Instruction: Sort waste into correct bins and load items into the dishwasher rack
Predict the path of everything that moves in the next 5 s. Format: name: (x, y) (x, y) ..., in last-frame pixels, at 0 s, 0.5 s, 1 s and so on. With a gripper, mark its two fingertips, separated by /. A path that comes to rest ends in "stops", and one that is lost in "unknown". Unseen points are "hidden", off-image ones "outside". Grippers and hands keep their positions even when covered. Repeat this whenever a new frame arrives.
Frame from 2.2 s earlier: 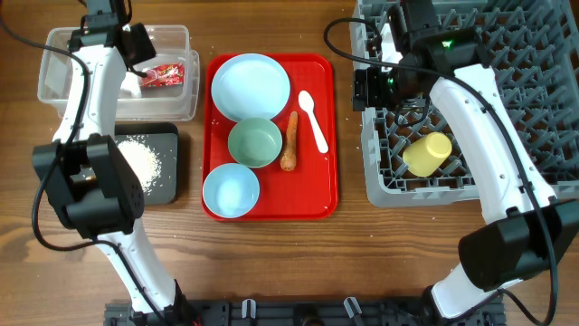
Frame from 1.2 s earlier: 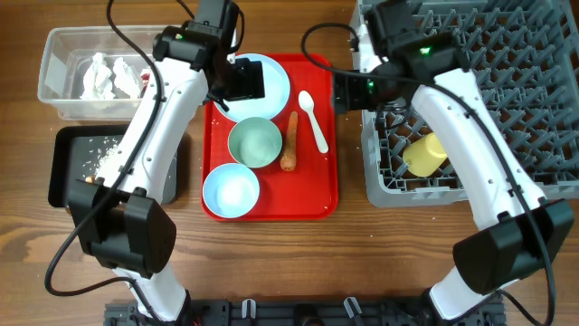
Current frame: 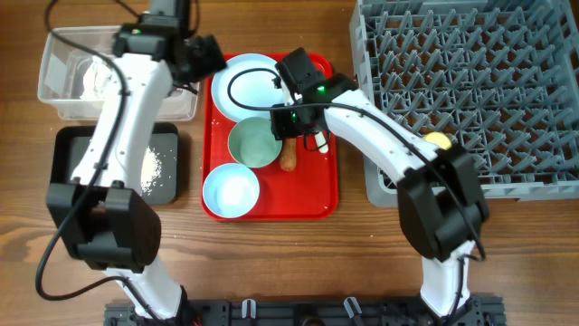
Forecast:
green bowl: (255, 142) (256, 142) (265, 133) (284, 116) (331, 79) hidden hidden (427, 11) (418, 13) (414, 13) (412, 13)
robot's left gripper: (172, 81)/(212, 61) (153, 82)/(192, 56) stops
robot's right gripper: (274, 131)/(291, 129) (276, 130)/(287, 127) (281, 131)/(281, 131) (304, 107)/(304, 107) (394, 59)/(394, 58) (453, 5)/(454, 5) outside (440, 3)/(440, 3) (426, 9)/(427, 9) (423, 4)/(423, 4) (423, 2)/(423, 2)

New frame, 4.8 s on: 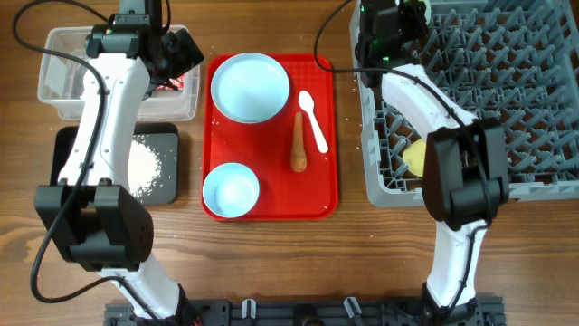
green bowl: (413, 13) (411, 14) (396, 33) (384, 47) stops
carrot: (299, 143) (299, 143) (299, 143) (299, 143) (299, 143) (299, 143) (299, 143) (299, 143) (305, 143) (311, 142) (314, 141)
robot's right gripper: (422, 3)/(423, 3) (416, 5)/(418, 4) (370, 20)/outside (359, 3)/outside (303, 90)/(326, 62) (258, 116)/(299, 100) (254, 168)/(280, 148) (250, 179)/(270, 159) (271, 176)/(293, 159) (259, 169)/(284, 155) (240, 186)/(262, 171)

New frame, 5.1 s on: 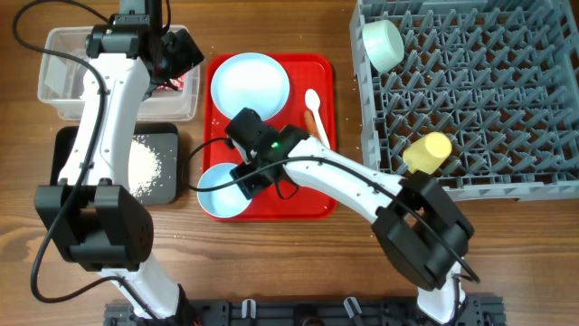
light blue bowl: (225, 190) (227, 190) (236, 190) (239, 191) (250, 179) (293, 130) (375, 84) (426, 61) (432, 74) (432, 77) (412, 89)
robot's right gripper: (242, 188)/(264, 173) (250, 187)/(263, 179) (259, 182)/(260, 181) (262, 182)/(262, 182) (271, 173)/(272, 173) (326, 117)/(327, 117) (401, 83)/(401, 83) (453, 53)/(454, 53) (438, 64)/(438, 63) (436, 65)/(436, 64) (400, 75)/(412, 62)

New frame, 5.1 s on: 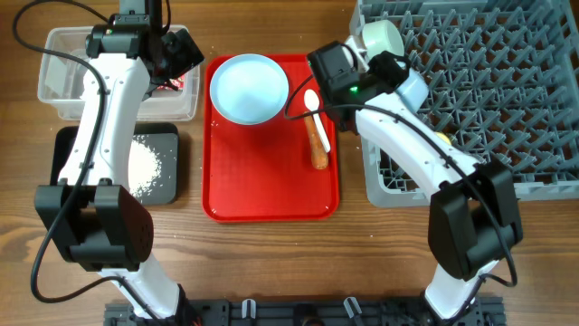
light blue bowl: (407, 91) (392, 111) hidden hidden (391, 111) stops
light blue plate: (249, 89) (249, 89) (249, 89) (249, 89) (249, 89) (251, 96) (253, 113) (254, 126) (280, 103) (353, 38) hidden
robot's right gripper: (388, 81)/(408, 59) (359, 81)/(388, 49) (279, 78)/(322, 51) (268, 65)/(299, 62) (276, 92)/(294, 92) (285, 101)/(291, 101) (285, 118)/(298, 117) (289, 122)/(289, 122) (311, 90)/(312, 90) (452, 25)/(453, 25) (519, 20)/(520, 20)

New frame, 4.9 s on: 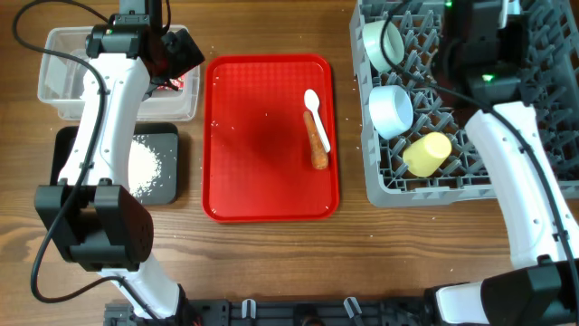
carrot: (315, 140) (315, 140) (315, 140) (315, 140) (315, 140) (315, 140) (315, 140) (315, 140) (315, 140) (307, 139) (269, 134)
robot's left gripper: (153, 82)/(192, 57) (153, 82)/(192, 57) (153, 82)/(192, 57) (153, 82)/(192, 57) (153, 82)/(192, 57) (155, 81)/(193, 56) (178, 102)/(214, 73) (273, 112)/(314, 100) (290, 136)/(326, 133) (298, 139)/(319, 137) (293, 147)/(295, 147)
robot's right gripper: (518, 21)/(519, 21) (487, 9)/(487, 9) (459, 22)/(477, 15) (437, 34)/(487, 22) (326, 67)/(367, 52) (349, 86)/(394, 86) (442, 72)/(492, 88) (450, 80)/(502, 98) (452, 86)/(505, 104) stops

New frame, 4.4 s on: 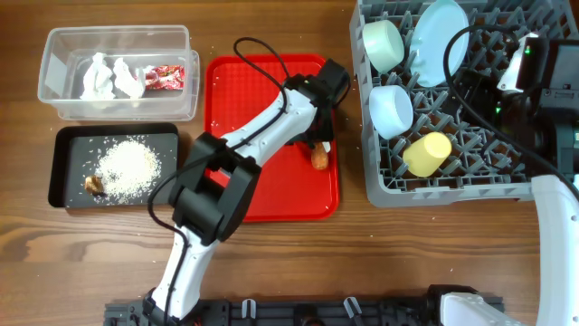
carrot: (315, 140) (277, 135) (239, 130) (157, 137) (108, 155) (118, 175) stops
robot's left gripper: (296, 138)/(321, 136) (298, 145)/(302, 145) (241, 139)/(244, 138) (139, 112)/(143, 110) (101, 162)/(103, 158) (109, 181)/(117, 165) (100, 162)/(116, 141) (179, 129)/(221, 112) (196, 129)/(237, 114) (190, 129)/(230, 110) (164, 130)/(201, 105)
robot's right gripper: (452, 88)/(504, 105) (451, 89)/(504, 106) (452, 87)/(505, 105) (452, 84)/(505, 102) (454, 76)/(506, 94) (447, 76)/(500, 92) (440, 71)/(493, 81) (325, 68)/(367, 60) (290, 91)/(318, 86) (294, 100)/(321, 97) (300, 97)/(312, 96)

